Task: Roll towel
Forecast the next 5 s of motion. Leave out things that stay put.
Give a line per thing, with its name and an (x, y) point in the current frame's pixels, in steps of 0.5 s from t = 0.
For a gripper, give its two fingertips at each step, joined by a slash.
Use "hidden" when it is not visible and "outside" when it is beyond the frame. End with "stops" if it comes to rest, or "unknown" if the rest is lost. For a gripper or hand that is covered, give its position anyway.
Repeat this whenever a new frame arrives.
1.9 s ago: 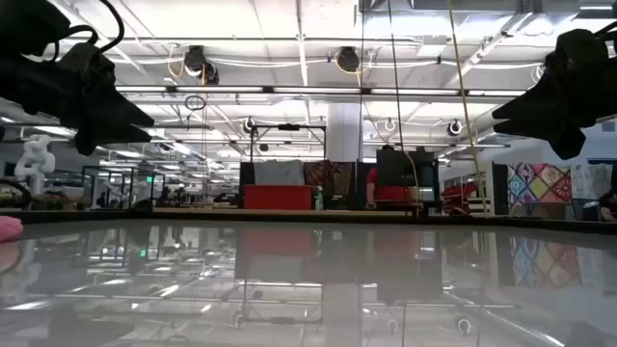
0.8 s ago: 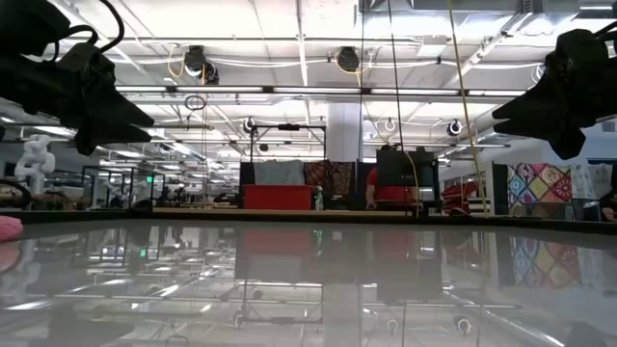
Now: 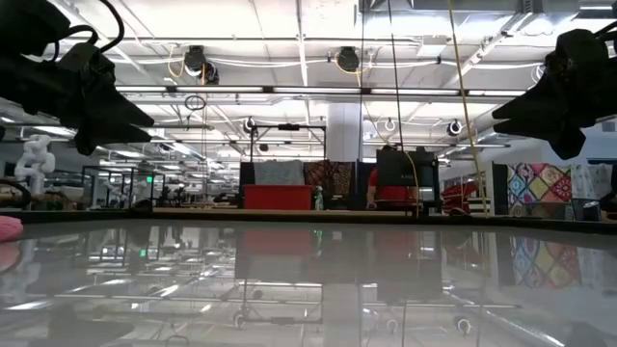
pink towel: (6, 228) (6, 228) (6, 228) (6, 228) (6, 228) (6, 228) (6, 228) (6, 228) (6, 228) (7, 229) (14, 218)
robot's left gripper: (151, 140)/(152, 125) (151, 140)/(152, 125) (151, 140)/(152, 125) (151, 140)/(152, 126) (157, 126)/(159, 110) (163, 92)/(157, 70) (156, 96)/(149, 76) (80, 159)/(64, 132) outside outside outside

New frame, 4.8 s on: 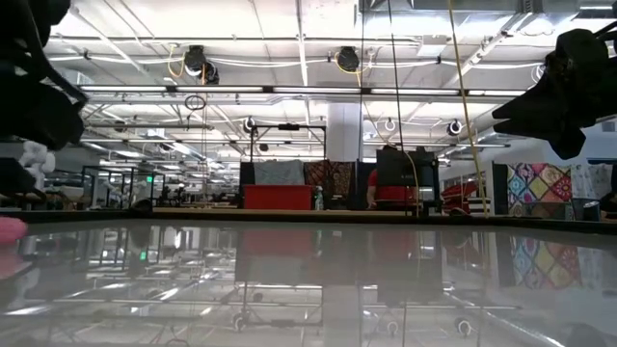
pink towel: (8, 229) (24, 201) (69, 187) (130, 172) (202, 151) (275, 129) (329, 120) (345, 125) (347, 123) (360, 134) (387, 160)
robot's left gripper: outside outside (54, 139)/(54, 139) (146, 103)/(146, 103) (230, 61)/(229, 61) outside outside (338, 9)/(338, 9) (341, 5)/(341, 5) (330, 24)/(327, 24) (318, 122)/(306, 124)
robot's right gripper: (494, 116)/(495, 128) (494, 116)/(495, 128) (494, 117)/(495, 128) (493, 115)/(494, 126) (489, 68)/(486, 81) (469, 45)/(466, 64) (430, 21)/(424, 35) (392, 57)/(388, 61) (388, 55)/(387, 56) (404, 80)/(404, 80) (502, 111)/(501, 111)

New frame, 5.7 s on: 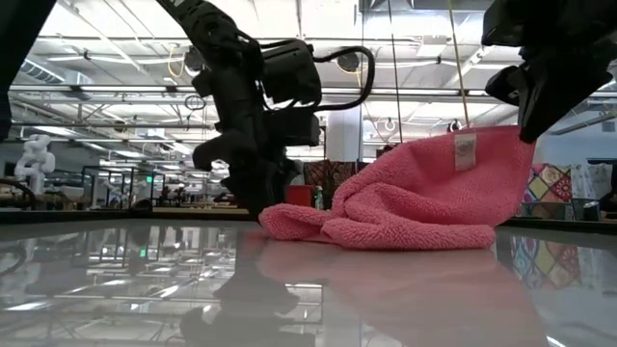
pink towel: (424, 198) (406, 187) (388, 176) (412, 183) (465, 201) (518, 220) (528, 225) stops
robot's left gripper: (283, 231)/(273, 232) (272, 228)/(271, 228) (272, 113)/(272, 113) outside outside (278, 101)/(275, 99) (386, 102)/(373, 62) (446, 170)/(458, 132) (482, 232)/(504, 202) (501, 207)/(523, 171) (483, 227)/(507, 195)
robot's right gripper: (523, 139)/(523, 139) (517, 141)/(517, 141) (501, 130)/(501, 130) outside outside (478, 125)/(478, 125) (487, 143)/(487, 143) (482, 142)/(482, 142) (476, 140)/(476, 140) stops

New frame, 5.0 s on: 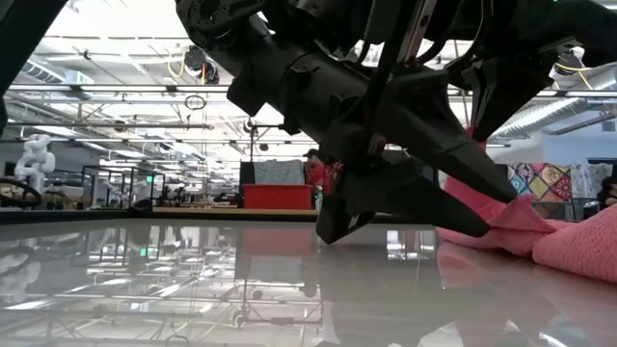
pink towel: (528, 224) (528, 223) (528, 223) (530, 224) (531, 225) (532, 225) (533, 225) (534, 224) (518, 230) (461, 217) (316, 121)
robot's left gripper: (483, 227)/(507, 195) (491, 215)/(514, 181) (466, 238)/(501, 188) (479, 225)/(510, 180) (496, 249)/(533, 208) (513, 231)/(522, 221) (475, 184)/(476, 182) (498, 249)/(545, 195) (527, 221)/(529, 219) (366, 122)/(366, 122) outside
robot's right gripper: (475, 139)/(475, 139) (475, 139)/(475, 139) (475, 139)/(475, 139) (475, 139)/(475, 139) (474, 140)/(474, 140) (473, 139)/(473, 139) (474, 139)/(474, 139) (473, 139)/(473, 139) (472, 139)/(472, 139) (475, 138)/(475, 138) (454, 12)/(454, 12)

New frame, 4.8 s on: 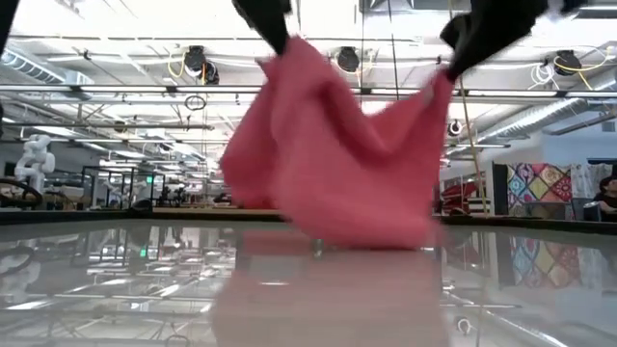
pink towel: (339, 159) (305, 74) (367, 119) (451, 195) (468, 210) (468, 211) (463, 209) (435, 184) (395, 119) (386, 165) (393, 215)
robot's left gripper: (282, 49)/(282, 49) outside (248, 48)/(230, 33) (298, 128)/(288, 117) (298, 187)/(295, 177) (297, 218)/(294, 213) (298, 187)/(298, 187) (271, 88)/(271, 88) outside (257, 66)/(257, 66) (274, 181)/(274, 181)
robot's right gripper: (447, 75)/(447, 75) outside (510, 31)/(510, 31) (519, 82)/(519, 82) (512, 82)/(512, 82) (507, 83)/(507, 83) (507, 84)/(507, 84) (521, 67)/(521, 67) outside (469, 61)/(469, 61) (451, 172)/(451, 172)

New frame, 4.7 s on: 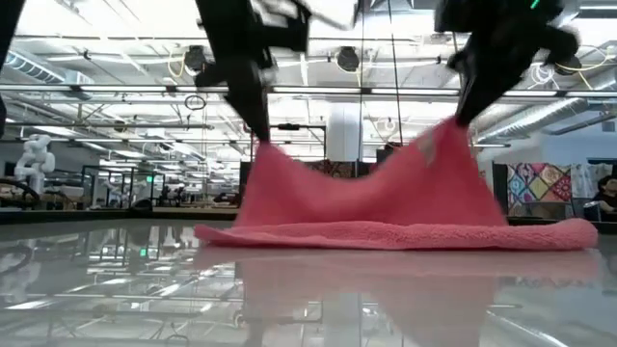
pink towel: (386, 204) (397, 222) (405, 234) (405, 234) (407, 235) (413, 228) (393, 204) (384, 191) (384, 188) (391, 189) (403, 190)
robot's left gripper: (265, 140)/(265, 140) (277, 171)/(277, 173) (277, 174)/(274, 188) (254, 183)/(227, 195) (244, 234)/(212, 253) (253, 241)/(252, 242) (283, 128)/(283, 128) (304, 92)/(304, 92) (306, 87)/(306, 87) (291, 101)/(291, 101) (284, 108)/(284, 108)
robot's right gripper: (457, 127)/(457, 127) (448, 175)/(448, 175) (462, 196)/(461, 179) (493, 152)/(476, 145) (571, 181)/(542, 175) (552, 160)/(528, 157) (560, 201)/(526, 182) (471, 178)/(461, 150) (395, 160)/(395, 139) (407, 188)/(407, 187) (485, 215)/(485, 214)

